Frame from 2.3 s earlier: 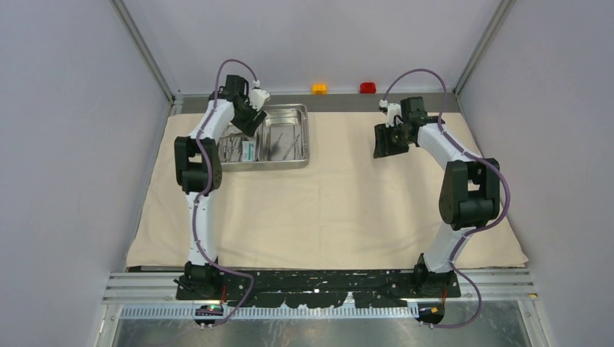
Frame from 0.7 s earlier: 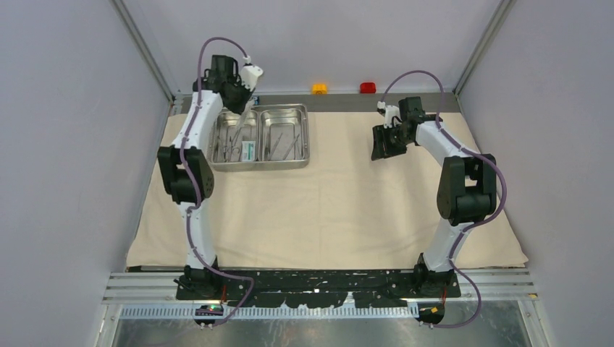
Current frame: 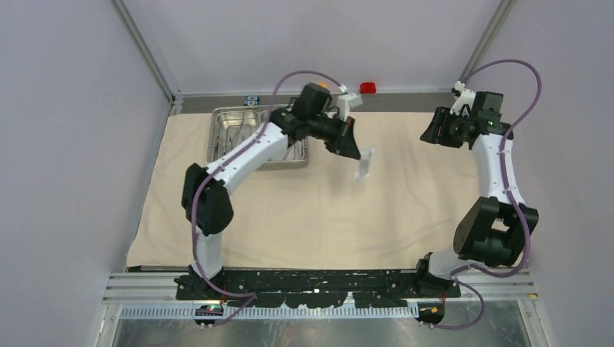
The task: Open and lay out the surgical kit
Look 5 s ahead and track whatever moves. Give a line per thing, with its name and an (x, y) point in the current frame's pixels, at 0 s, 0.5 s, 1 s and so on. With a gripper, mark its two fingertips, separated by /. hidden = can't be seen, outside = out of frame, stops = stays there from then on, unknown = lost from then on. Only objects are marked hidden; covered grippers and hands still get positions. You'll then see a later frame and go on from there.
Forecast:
white flat packet: (365, 164) (399, 201) (408, 216) stops
robot's left gripper: (360, 157)/(360, 157) (404, 198)/(405, 198) (405, 202)/(405, 202) (401, 204)/(402, 204) (396, 208)/(400, 207) (392, 204)/(403, 202) (374, 189)/(389, 196) (286, 126)/(303, 137) (235, 127)/(250, 130) (240, 138)/(251, 140) (242, 145)/(250, 146)
robot's right gripper: (420, 138)/(433, 140) (429, 148)/(443, 151) (427, 151)/(441, 153) (426, 152)/(439, 155) (424, 154)/(437, 156) (423, 154)/(436, 156) (422, 155)/(436, 157) (418, 156)/(431, 157) stops

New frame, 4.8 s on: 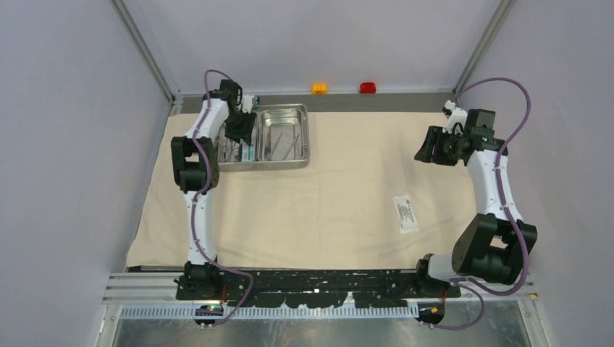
teal and white packet: (248, 150) (246, 150) (240, 147) (245, 125) (288, 132) (308, 140) (318, 145) (343, 156) (398, 194) (424, 213) (424, 215)
robot's left gripper: (241, 143)/(251, 144) (245, 145)/(248, 145) (242, 140)/(243, 140) (243, 118)/(244, 118) (288, 121)/(289, 120) (316, 127)/(316, 126) (322, 131)/(323, 131) (316, 132)/(325, 134) (308, 135)/(320, 139) (307, 138)/(319, 142) (303, 138)/(315, 143)
robot's right gripper: (416, 157)/(429, 159) (416, 158)/(428, 159) (415, 159)/(428, 160) (411, 158)/(423, 159) (351, 145)/(358, 143) (326, 141)/(331, 141) (320, 146)/(321, 146) (342, 159)/(342, 159) (426, 208)/(426, 208) (427, 216)/(427, 216) (425, 216)/(429, 216)

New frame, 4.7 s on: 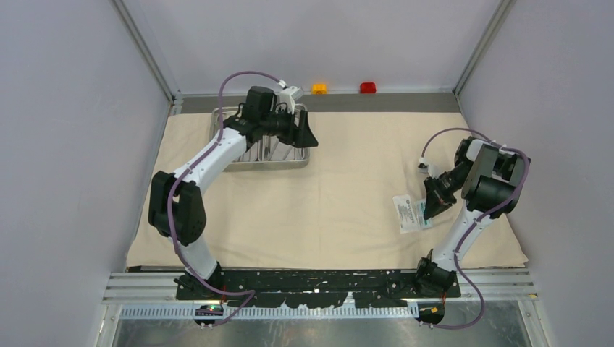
robot's left gripper: (306, 138)/(318, 143) (293, 132)/(310, 140) (255, 120)/(280, 125) (265, 124)/(282, 128) (262, 129)/(278, 133) (228, 129)/(241, 129) (226, 133)/(235, 133) (229, 138)/(235, 138) (231, 138)/(233, 138) (232, 137)/(233, 137) (227, 118)/(228, 118)
robot's right gripper: (425, 217)/(426, 217) (427, 210)/(436, 211) (406, 156)/(419, 152) (378, 133)/(397, 126) (377, 140)/(400, 133) (374, 145)/(395, 137) (373, 150)/(394, 141) (371, 152)/(391, 143) stops

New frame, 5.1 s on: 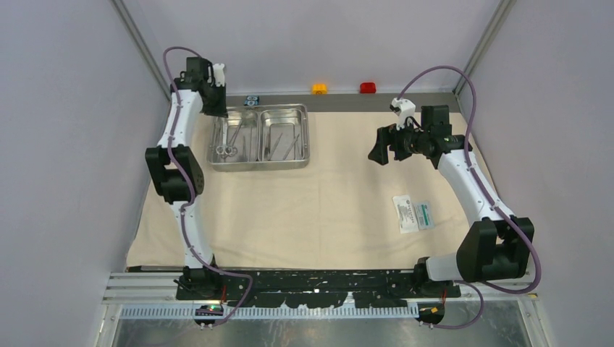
steel surgical scissors: (224, 136) (230, 150) (241, 194) (232, 212) (222, 217) stops
robot's left gripper: (227, 116)/(227, 116) (231, 126)/(232, 126) (243, 176)/(244, 176) (236, 189)/(236, 189) (227, 196)/(228, 196) (226, 198)/(227, 197) (223, 198)/(227, 197) (212, 178)/(226, 178) (213, 123)/(226, 123) (231, 127)/(241, 127) (237, 126)/(245, 126)

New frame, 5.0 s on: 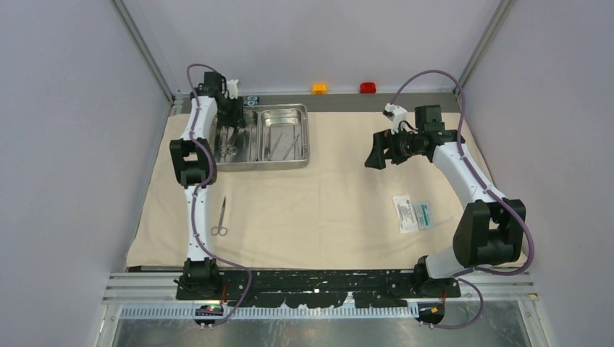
steel ring-handled forceps: (235, 138) (233, 138) (233, 138) (232, 137) (232, 131) (234, 131) (231, 131) (235, 126) (232, 163) (239, 215) (243, 216)
robot's left gripper: (237, 126)/(245, 126) (237, 122)/(244, 123) (239, 122)/(241, 123) (240, 122)/(241, 122) (235, 103)/(236, 103) (241, 107)/(242, 107) (240, 106)/(241, 106) (237, 101)/(238, 101) (231, 136)/(232, 136) (241, 188)/(242, 188) (244, 191)/(245, 191)

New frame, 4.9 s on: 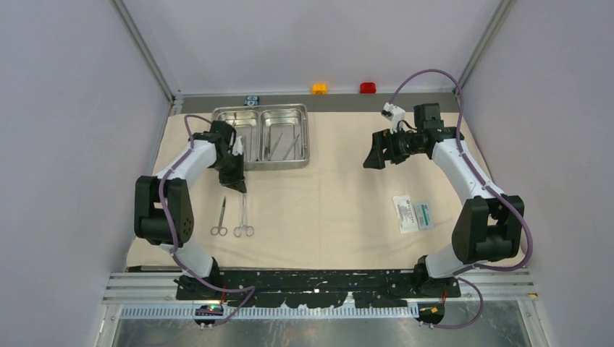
robot's left gripper: (244, 191)/(245, 190) (241, 192)/(242, 192) (240, 192)/(241, 192) (240, 193)/(241, 193) (241, 194)/(242, 194) (240, 194)/(243, 193) (235, 187)/(246, 185) (233, 135)/(245, 134) (235, 122)/(245, 122) (227, 119)/(235, 119) (231, 121)/(237, 121)

